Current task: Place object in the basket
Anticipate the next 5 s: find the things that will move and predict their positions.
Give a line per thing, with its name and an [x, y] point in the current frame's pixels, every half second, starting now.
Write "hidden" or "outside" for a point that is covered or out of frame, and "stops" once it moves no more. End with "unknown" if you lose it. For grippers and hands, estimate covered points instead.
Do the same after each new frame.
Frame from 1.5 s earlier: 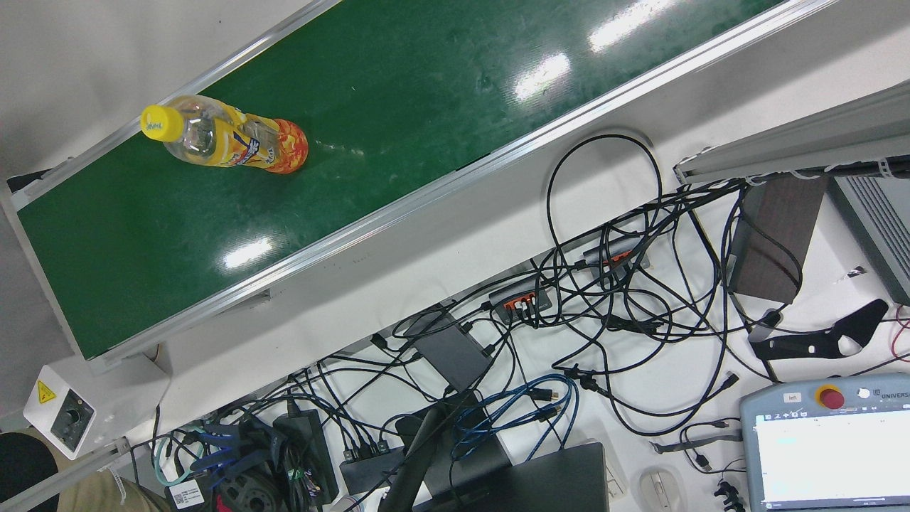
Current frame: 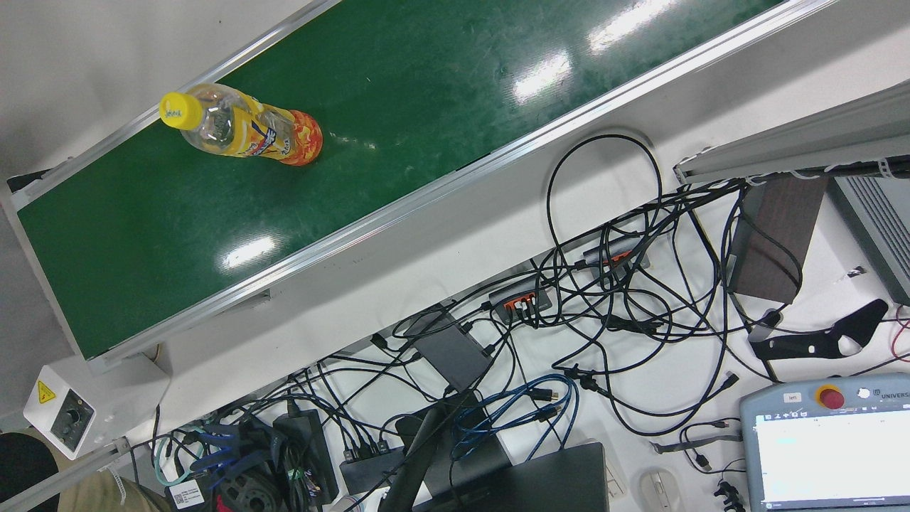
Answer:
yellow-capped iced tea bottle: [242, 125] [247, 122] [253, 119] [259, 116] [265, 112] [269, 108] [273, 105] [278, 102] [284, 99] [290, 95] [298, 91]

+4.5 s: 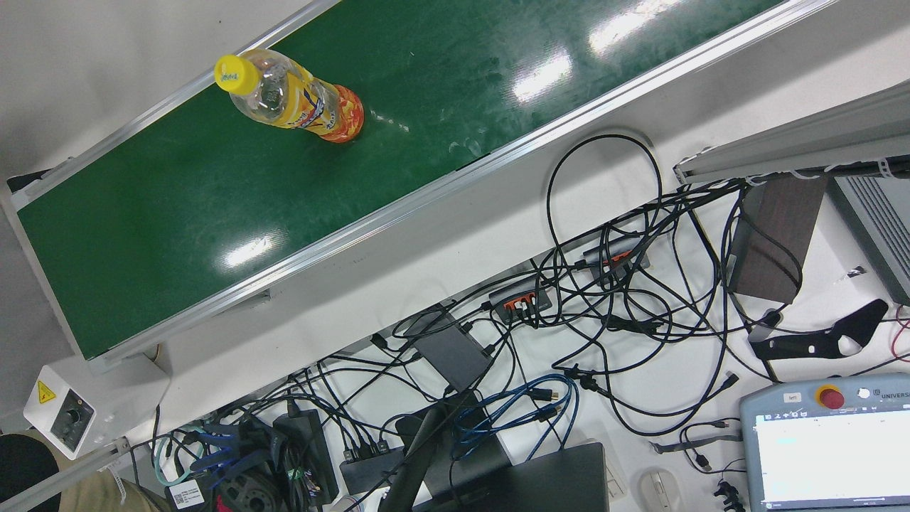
yellow-capped iced tea bottle: [290, 95] [298, 91] [305, 86] [312, 82] [318, 77] [323, 73] [329, 70] [335, 67] [341, 63] [347, 60] [354, 55]

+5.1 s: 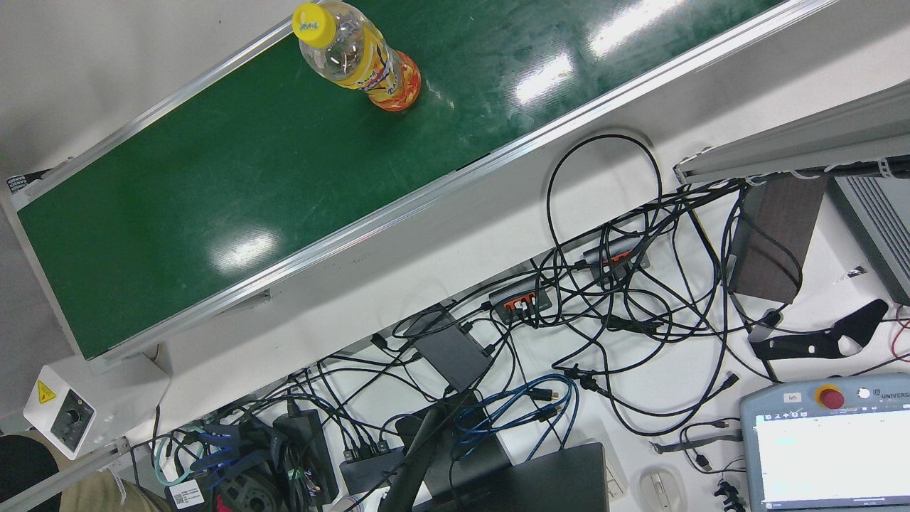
yellow-capped iced tea bottle: [355, 54] [364, 49] [373, 43] [380, 40] [387, 36] [393, 33] [400, 29] [408, 24] [416, 19] [422, 15] [429, 11]

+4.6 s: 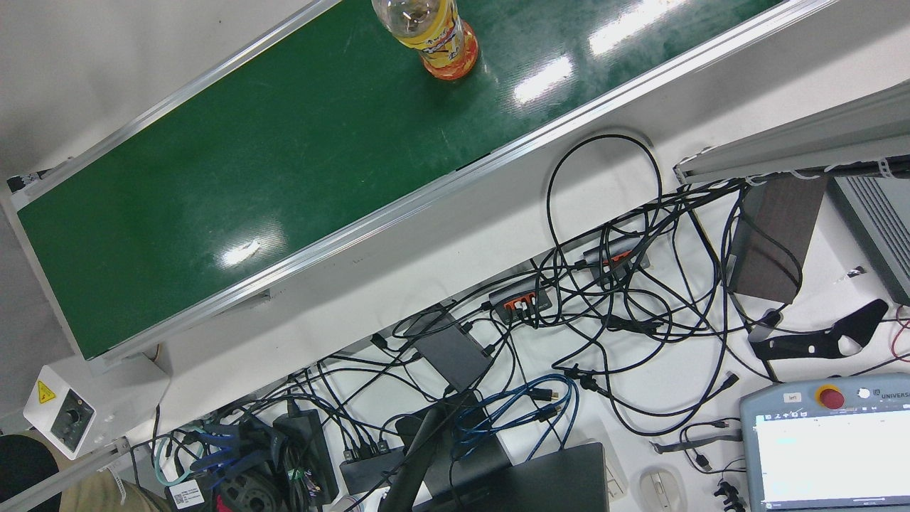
yellow-capped iced tea bottle: [424, 14] [431, 10] [438, 7] [447, 5] [456, 3] [463, 2] [469, 1] [477, 0] [486, 0] [494, 0] [501, 0]

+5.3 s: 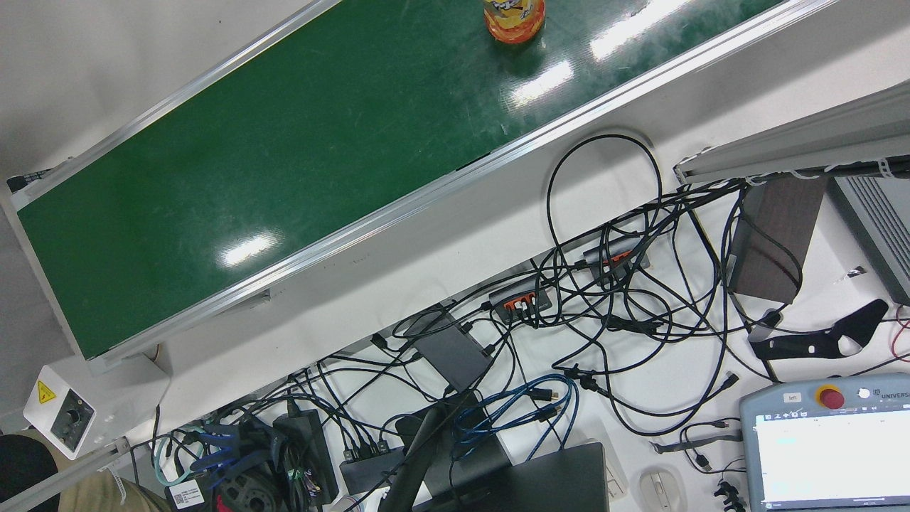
yellow-capped iced tea bottle: [505, 0] [513, 0] [522, 0] [531, 0] [539, 0] [547, 0] [554, 0] [563, 0] [571, 0] [579, 0] [587, 0]

